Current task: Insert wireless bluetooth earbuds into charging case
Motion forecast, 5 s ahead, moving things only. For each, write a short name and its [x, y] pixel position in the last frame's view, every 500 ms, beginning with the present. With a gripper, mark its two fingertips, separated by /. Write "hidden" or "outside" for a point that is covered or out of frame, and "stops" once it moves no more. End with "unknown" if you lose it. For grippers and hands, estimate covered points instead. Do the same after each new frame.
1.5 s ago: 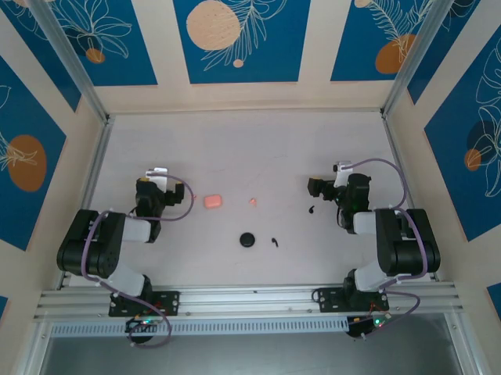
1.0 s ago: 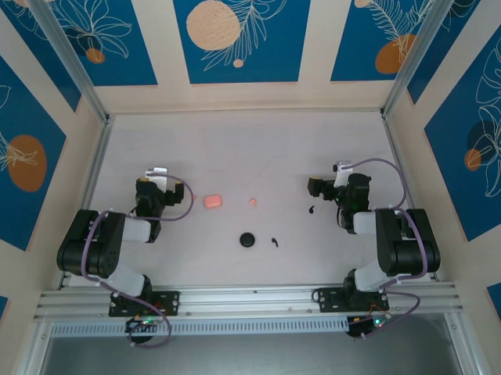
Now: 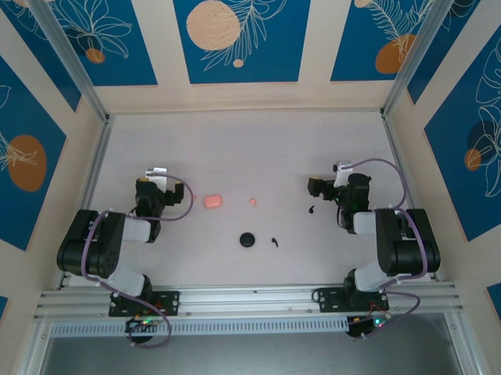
round black charging case: [247, 240] [247, 240] [247, 240] [247, 240] [247, 240] [248, 238] [249, 228] [251, 219] [253, 202] [243, 199] [238, 202]
robot's left gripper: [150, 177]/[177, 179] [150, 161]/[176, 163] [170, 195]/[191, 196] [170, 210]/[191, 209] [169, 210]/[190, 209] [169, 210]/[190, 209] [169, 210]/[190, 210] [185, 208]/[201, 209] [216, 205]/[226, 216] [229, 202]/[237, 215] [231, 199]/[240, 212]
robot's right gripper: [319, 176]/[343, 177] [320, 155]/[346, 158] [279, 194]/[302, 195] [246, 227]/[266, 225] [244, 236]/[264, 234] [242, 235]/[260, 232] [245, 239]/[260, 236] [250, 232]/[262, 231] [251, 194]/[260, 196] [241, 194]/[249, 195] [236, 198]/[243, 198]

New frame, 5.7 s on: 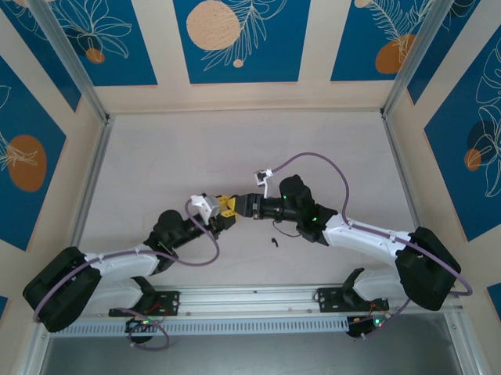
round black charging case: [234, 203] [236, 206] [240, 220] [242, 232] [240, 234] [241, 228] [246, 213] [251, 199] [251, 196] [249, 198] [247, 199]
robot's left gripper: [234, 200]/[239, 207] [234, 205]/[236, 208] [241, 220]/[243, 224] [241, 232]/[241, 237] [240, 233]/[240, 238] [239, 224]/[241, 236] [243, 198]/[246, 212] [249, 193]/[251, 207] [251, 195]/[252, 202] [250, 199]/[250, 201] [246, 201]/[247, 203]
robot's right gripper: [233, 197]/[239, 198] [236, 199]/[248, 199] [260, 205]/[268, 192] [257, 231]/[257, 216] [245, 235]/[243, 222] [247, 225]/[247, 222] [261, 197]/[262, 194] [256, 193]/[256, 190] [254, 193]/[254, 190] [257, 195]/[258, 183] [250, 195]/[252, 178]

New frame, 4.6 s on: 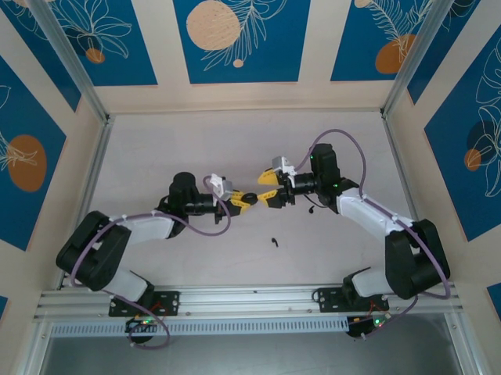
round black charging case: [249, 199] [247, 199] [245, 198] [243, 196] [241, 193] [238, 198] [236, 203] [237, 200] [237, 197] stops
black earbud: [275, 242] [275, 242] [275, 242] [275, 242] [275, 242] [275, 242] [275, 242] [275, 242] [275, 242] [274, 238] [271, 227]
robot's left gripper: [249, 200]/[249, 202] [247, 201]/[247, 203] [245, 196]/[245, 198] [244, 194]/[244, 196] [242, 193]/[243, 196] [236, 207]/[237, 209] [236, 207]/[237, 209] [236, 198]/[237, 200] stops
robot's right gripper: [258, 193]/[259, 179] [249, 195]/[251, 179] [248, 195]/[250, 180] [251, 182]/[254, 170] [254, 173]/[259, 163] [272, 194]/[284, 192] [277, 223]/[289, 223] [272, 227]/[284, 226] [274, 236]/[285, 234] stops

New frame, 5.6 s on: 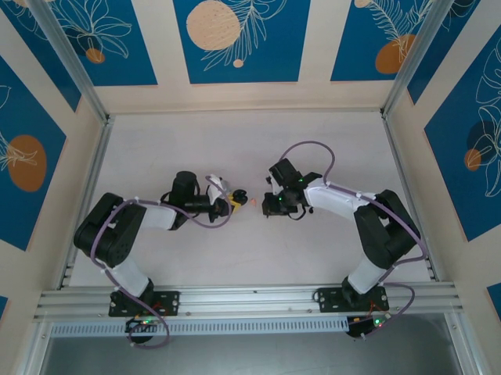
robot's right gripper: [270, 208]/[274, 208] [262, 185]/[266, 185] [247, 185]/[251, 183] [245, 185]/[248, 183] [246, 185]/[249, 183] [245, 187]/[248, 184] [245, 189]/[248, 187] [245, 191]/[249, 188] [243, 195]/[248, 191] [241, 193]/[250, 186] [253, 182]/[260, 179]

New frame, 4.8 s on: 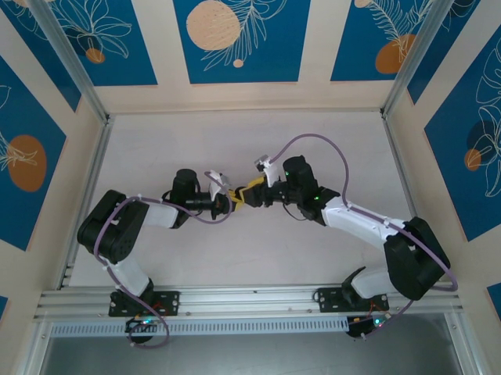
robot's right gripper: [244, 187]/[253, 181] [257, 186]/[262, 186] [252, 189]/[255, 189] [250, 189]/[252, 189] [250, 191]/[251, 191] [246, 192]/[248, 193] [244, 190]/[245, 190] [242, 189]/[243, 189] stops

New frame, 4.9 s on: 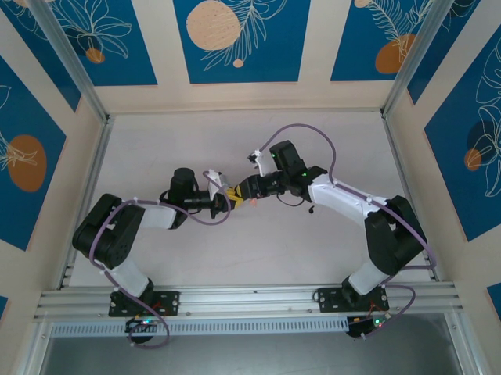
robot's right gripper: [240, 188]/[245, 187] [241, 189]/[245, 189] [254, 185]/[259, 185] [300, 180]/[308, 181] [303, 195]/[313, 196] [307, 202]/[317, 202] [310, 205]/[320, 206] [310, 214]/[320, 214] [312, 209]/[323, 209] stops

